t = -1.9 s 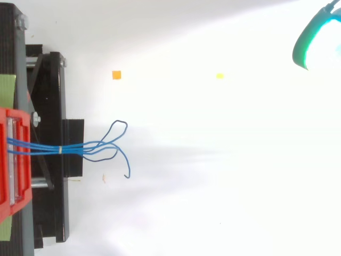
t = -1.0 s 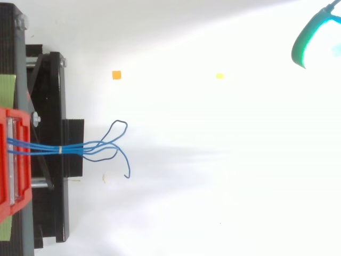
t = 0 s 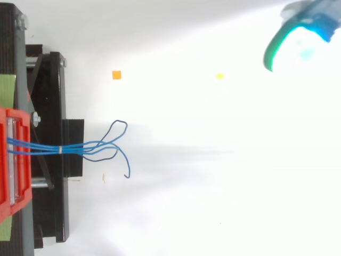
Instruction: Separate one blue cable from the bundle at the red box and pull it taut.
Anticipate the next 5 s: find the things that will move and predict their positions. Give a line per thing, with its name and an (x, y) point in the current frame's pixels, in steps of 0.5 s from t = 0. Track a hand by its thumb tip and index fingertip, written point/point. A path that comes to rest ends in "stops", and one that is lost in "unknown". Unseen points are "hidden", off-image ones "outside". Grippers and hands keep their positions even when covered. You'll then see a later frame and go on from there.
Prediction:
robot hand with glowing fingertips: (340, 113)/(282, 73) (277, 108)/(208, 74) (212, 114)/(143, 83) (160, 131)/(105, 103) (130, 141)/(85, 122) (121, 154)/(77, 138) (117, 167)/(71, 153) (111, 176)/(69, 164) (103, 180)/(65, 172) (95, 178)/(62, 172) (93, 172)/(66, 168)

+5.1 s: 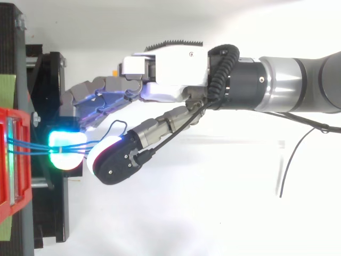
blue cable: (79, 145) (82, 146) (83, 145) (81, 144) (80, 148) (78, 151) (78, 153) (78, 153) (79, 154) (80, 156) (82, 159)
blue cable: (85, 146) (87, 147) (88, 146) (87, 144) (85, 148) (82, 151) (81, 153) (81, 153) (82, 155) (83, 156) (86, 159)
blue cable: (77, 153) (78, 154) (80, 153) (79, 151) (77, 155) (75, 158) (75, 159) (75, 159) (75, 161) (77, 163) (79, 166)
robot hand with glowing fingertips: (92, 171)/(67, 167) (91, 172)/(69, 169) (91, 166)/(72, 168) (88, 156)/(71, 156) (84, 157)/(66, 156) (78, 167)/(60, 166) (75, 173)/(57, 173) (72, 176)/(56, 178) (75, 179)/(58, 181) (78, 183)/(61, 183) (85, 191)/(66, 185)

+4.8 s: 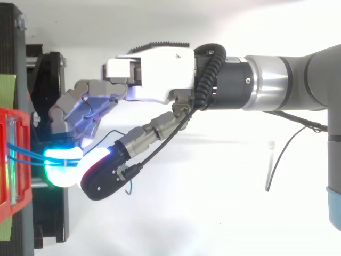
blue cable: (80, 159) (84, 160) (85, 158) (85, 155) (86, 149) (87, 139) (87, 136) stops
blue cable: (85, 158) (87, 161) (88, 161) (88, 160) (88, 158) (88, 154) (88, 152) (87, 150) (86, 150) (84, 155) (82, 159)
blue cable: (78, 165) (80, 167) (81, 166) (81, 164) (81, 163) (82, 165) (82, 168) (81, 172) (81, 175) (79, 179) (78, 182)
robot hand with glowing fingertips: (81, 187)/(64, 185) (91, 196)/(69, 186) (93, 198)/(71, 186) (94, 196)/(74, 184) (96, 196)/(77, 182) (102, 199)/(81, 180) (104, 197)/(83, 177) (106, 195)/(85, 174) (107, 193)/(86, 171) (105, 192)/(84, 171) (103, 191)/(81, 170)

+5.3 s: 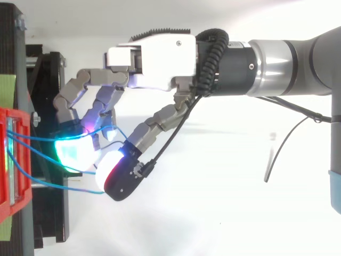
blue cable: (86, 135) (85, 134) (84, 132) (85, 132) (85, 132) (85, 133) (85, 132) (85, 134) (86, 136) (91, 143) (103, 151)
blue cable: (77, 184) (78, 183) (78, 182) (78, 182) (78, 182) (78, 182) (78, 182) (78, 182) (78, 182) (77, 184) (76, 193)
robot hand with glowing fingertips: (101, 190)/(79, 170) (79, 155)/(77, 169) (74, 148)/(73, 165) (78, 153)/(74, 161) (80, 149)/(75, 157) (82, 145)/(76, 153) (81, 143)/(74, 151) (77, 148)/(73, 152) (79, 151)/(75, 154) (89, 159)/(85, 159) (121, 168)/(116, 166)

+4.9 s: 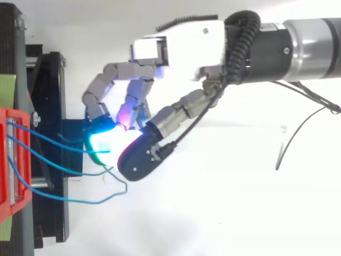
blue cable: (101, 151) (111, 150) (120, 149) (130, 149) (142, 151) (147, 152) stops
blue cable: (79, 161) (77, 166) (75, 171) (71, 166) (66, 154) (64, 149) stops
blue cable: (76, 192) (75, 199) (74, 206) (74, 205) (75, 200) (74, 198) stops
robot hand with glowing fingertips: (115, 167)/(111, 165) (143, 171)/(138, 167) (171, 175)/(166, 168) (196, 173)/(190, 165) (221, 167)/(213, 160) (231, 165)/(222, 157) stops

